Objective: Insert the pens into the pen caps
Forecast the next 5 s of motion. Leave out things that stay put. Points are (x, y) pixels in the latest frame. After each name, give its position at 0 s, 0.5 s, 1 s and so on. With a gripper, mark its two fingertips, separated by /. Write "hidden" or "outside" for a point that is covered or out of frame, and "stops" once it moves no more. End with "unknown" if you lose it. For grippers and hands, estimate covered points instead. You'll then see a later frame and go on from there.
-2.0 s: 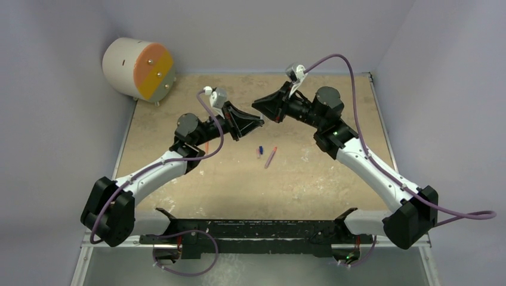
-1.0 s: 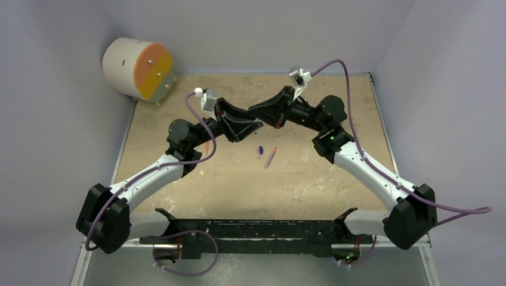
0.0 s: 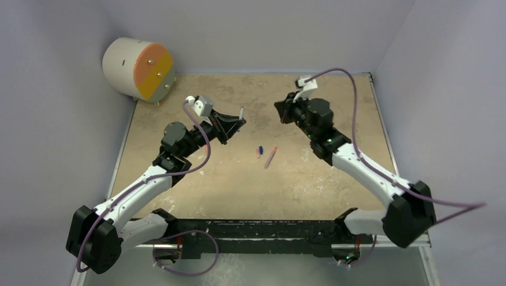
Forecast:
white pen: (240, 119) (236, 120) (236, 121) (235, 122) (234, 122) (234, 123) (233, 124) (232, 124) (235, 126) (247, 130) (253, 131)
blue pen cap: (261, 150) (261, 150) (261, 150) (261, 150) (261, 150) (261, 150) (261, 150) (261, 150) (265, 132) (257, 107) (257, 113)
robot's left gripper: (244, 118)/(244, 119) (239, 120)/(240, 121) (238, 120)/(239, 121) (237, 122)/(238, 122) (237, 122)/(238, 122) (237, 123)/(238, 123) (236, 124)/(237, 124) (235, 123)/(236, 124) (237, 125)/(238, 126) (251, 128)/(251, 129) (257, 131)/(258, 132)
robot's right gripper: (275, 103)/(275, 103) (265, 139)/(270, 138) (254, 145)/(260, 143) (255, 145)/(261, 143) (259, 144)/(265, 143) (260, 144)/(266, 143) (258, 147)/(264, 146) (259, 147)/(262, 147) (264, 130)/(264, 130) (259, 97)/(259, 97) (258, 107)/(258, 107)

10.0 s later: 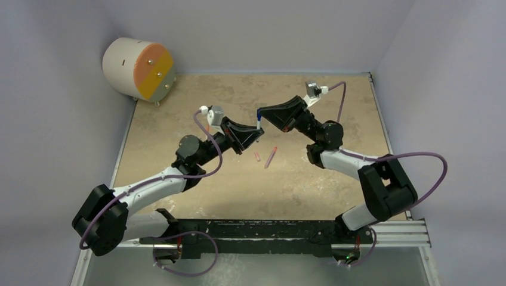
white pen: (259, 129) (259, 131) (259, 132) (260, 132) (250, 124) (232, 111) hidden hidden hidden (212, 143) (212, 143)
blue pen cap: (259, 115) (260, 117) (261, 119) (262, 119) (252, 112) (232, 100) hidden hidden hidden hidden hidden
robot's left gripper: (262, 128)/(263, 129) (263, 129)/(264, 130) (262, 131)/(263, 131) (262, 130)/(262, 131) (251, 111)/(252, 111) (227, 127)/(228, 127) (211, 144)/(212, 143) (208, 143)/(210, 143) (209, 144)/(213, 144) (203, 139)/(212, 138) (204, 126)/(214, 126)
robot's right gripper: (258, 111)/(258, 111) (260, 114)/(260, 114) (260, 117)/(260, 117) (262, 119)/(262, 119) (262, 141)/(262, 127) (265, 137)/(270, 124) (262, 139)/(267, 129) (262, 140)/(267, 130) (262, 141)/(267, 131) (260, 143)/(266, 134) (271, 133)/(276, 132)

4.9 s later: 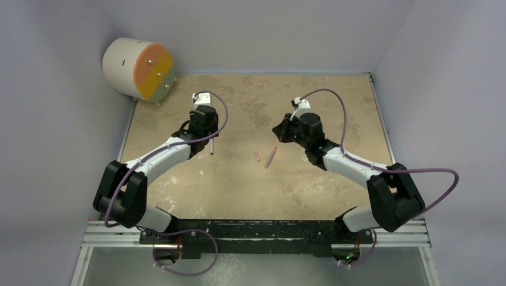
purple pen with red tip: (271, 157) (272, 157) (274, 157) (272, 143) (262, 119) (259, 122) (261, 124) (263, 125) (261, 128) stops
robot's left gripper: (203, 127)/(213, 127) (205, 124)/(215, 123) (204, 125)/(214, 124) (215, 128)/(224, 127) (245, 123)/(250, 127) (257, 128)/(259, 135) (263, 130)/(263, 131) (267, 128)/(268, 129) (267, 127)/(268, 130) (265, 128)/(267, 133) (263, 135)/(263, 136)
robot's right gripper: (273, 129)/(273, 129) (269, 152)/(282, 153) (273, 152)/(275, 152) (273, 136)/(273, 136) (261, 113)/(261, 112) (259, 117)/(259, 116) (257, 121)/(257, 119) (263, 115)/(263, 114) (259, 120)/(259, 120) stops

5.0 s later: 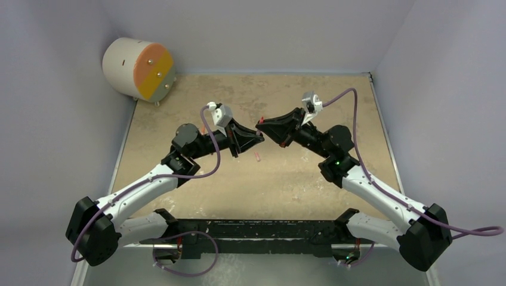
purple pen with red tip: (259, 130) (230, 115) stops
pink pen cap: (257, 156) (257, 156) (257, 156) (257, 156) hidden hidden hidden hidden (279, 142) hidden hidden
robot's left gripper: (263, 135)/(263, 136) (235, 119)/(237, 120) (231, 119)/(232, 120) stops
robot's right gripper: (258, 122)/(258, 122) (263, 126)/(272, 121) (261, 155)/(268, 152) (257, 157)/(257, 157) (255, 159)/(255, 159) (258, 158)/(259, 158) (263, 154)/(263, 154) (269, 149)/(269, 149) (269, 136)/(280, 134) (275, 142)/(281, 140) (271, 143)/(272, 143)

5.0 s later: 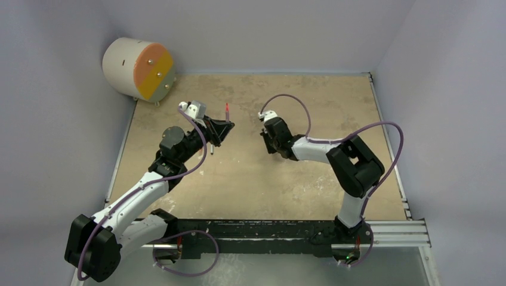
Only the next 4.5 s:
pink pen cap: hidden hidden hidden hidden hidden (251, 164) (253, 154) (255, 148) (255, 144) (256, 141)
robot's right gripper: (269, 144)/(269, 144) (249, 157)/(249, 156) (249, 160)/(250, 156) (248, 158)/(248, 158) (252, 169)/(252, 169) (253, 167)/(253, 167) (258, 158)/(258, 158) (263, 145)/(264, 145) (259, 133)/(259, 133) (256, 131)/(256, 131)

